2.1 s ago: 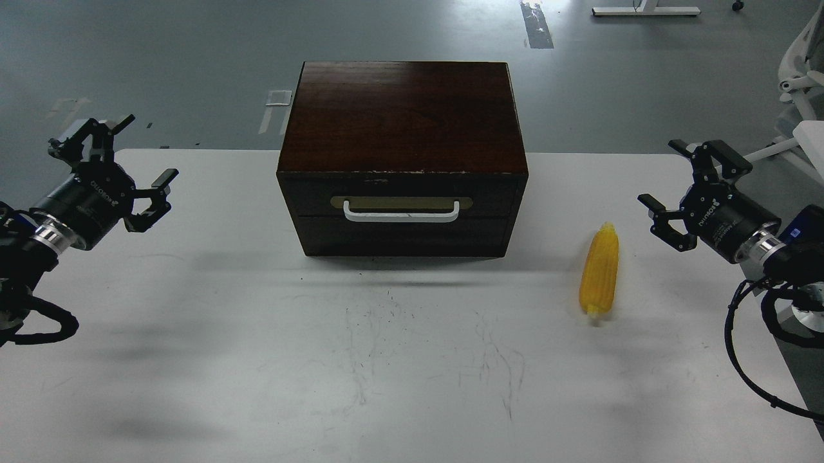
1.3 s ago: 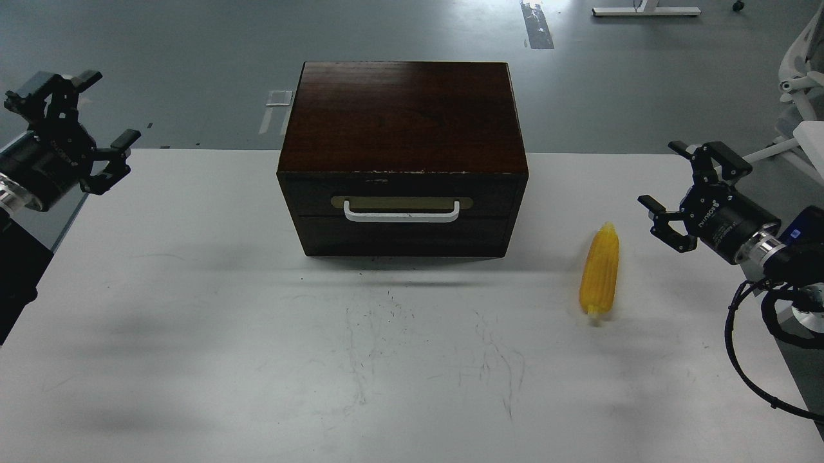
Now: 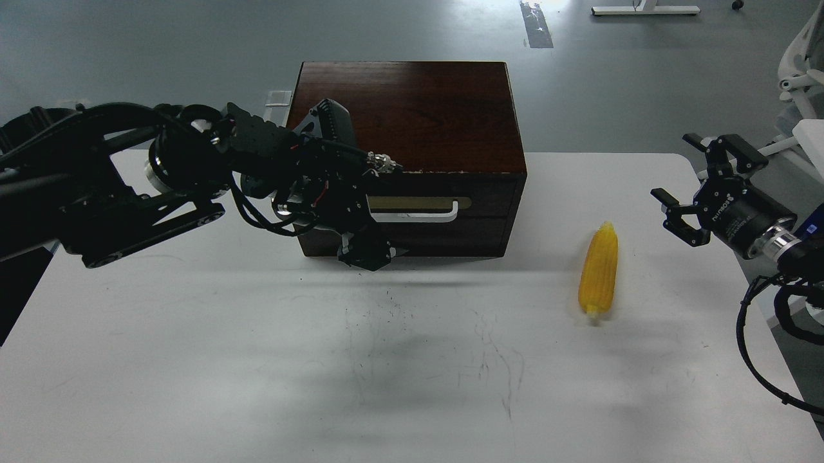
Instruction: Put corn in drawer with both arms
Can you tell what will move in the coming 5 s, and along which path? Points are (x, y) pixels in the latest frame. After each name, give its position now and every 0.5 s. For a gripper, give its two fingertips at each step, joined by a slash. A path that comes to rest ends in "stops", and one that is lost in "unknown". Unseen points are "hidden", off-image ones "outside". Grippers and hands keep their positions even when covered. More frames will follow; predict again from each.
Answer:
dark wooden drawer with white handle: (402, 201) (402, 201) (402, 201) (402, 201) (402, 201) (402, 201) (402, 206) (400, 217) (400, 223) stops
robot's left gripper: (404, 249)/(390, 192) (411, 257)/(398, 201) (424, 261)/(411, 206) (427, 257)/(414, 204) (423, 257)/(408, 205) (417, 268)/(403, 216) (422, 283)/(410, 229) (409, 310)/(402, 253) (412, 330)/(409, 269) (407, 329)/(405, 269) (408, 325)/(406, 264)

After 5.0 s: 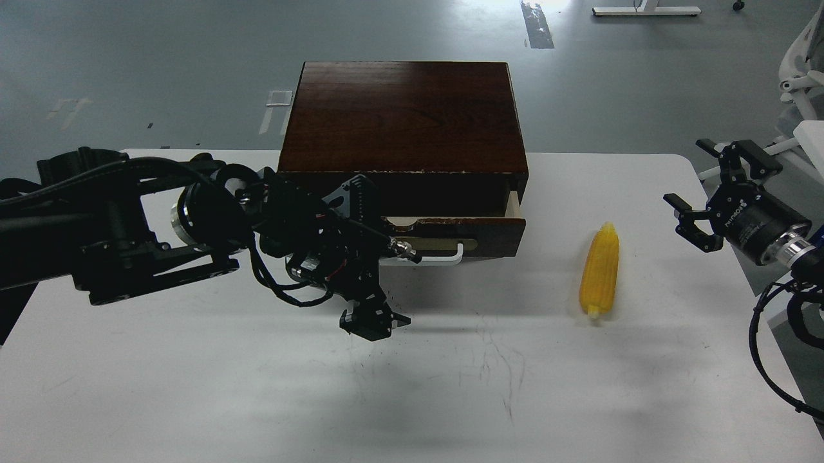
robot's left gripper: (408, 325)/(406, 264) (402, 327)/(401, 266) (419, 311)/(423, 245) (424, 200)/(396, 161) (272, 49)/(278, 103) (206, 67)/(234, 123) (218, 69)/(245, 125) (224, 71)/(252, 126) stops
robot's right gripper: (703, 144)/(670, 194) (703, 145)/(671, 195) (704, 144)/(671, 194) (706, 144)/(673, 194) (714, 142)/(681, 193) (693, 155)/(691, 202) (645, 230)/(679, 248) (602, 252)/(639, 266) (588, 264)/(626, 278) (590, 271)/(616, 280) (595, 271)/(603, 274)

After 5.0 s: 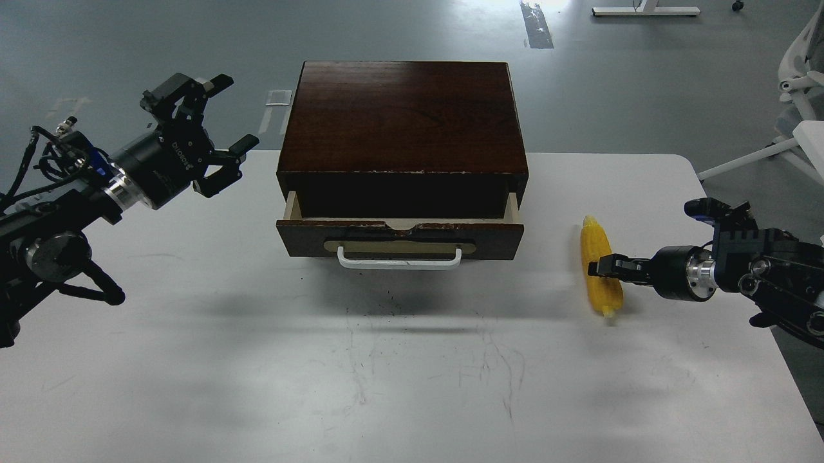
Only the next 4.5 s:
yellow corn cob: (601, 268) (583, 129) (454, 115) (394, 164) (395, 187) (402, 199) (412, 209) stops
robot's left gripper: (224, 72)/(251, 128) (224, 71)/(251, 126) (220, 68)/(247, 124) (206, 64)/(235, 121) (202, 64)/(231, 122) (202, 64)/(231, 121) (201, 63)/(231, 120) (204, 64)/(233, 122) (213, 69)/(242, 126) (217, 82)/(250, 136)
robot's right gripper: (595, 271)/(603, 273) (575, 136)/(585, 136) (460, 132)/(468, 122) (415, 180)/(416, 167) (422, 196)/(421, 179) (425, 216)/(424, 179) (424, 217)/(423, 175) (440, 132)/(469, 84) (545, 44)/(563, 78) (640, 75)/(616, 126)

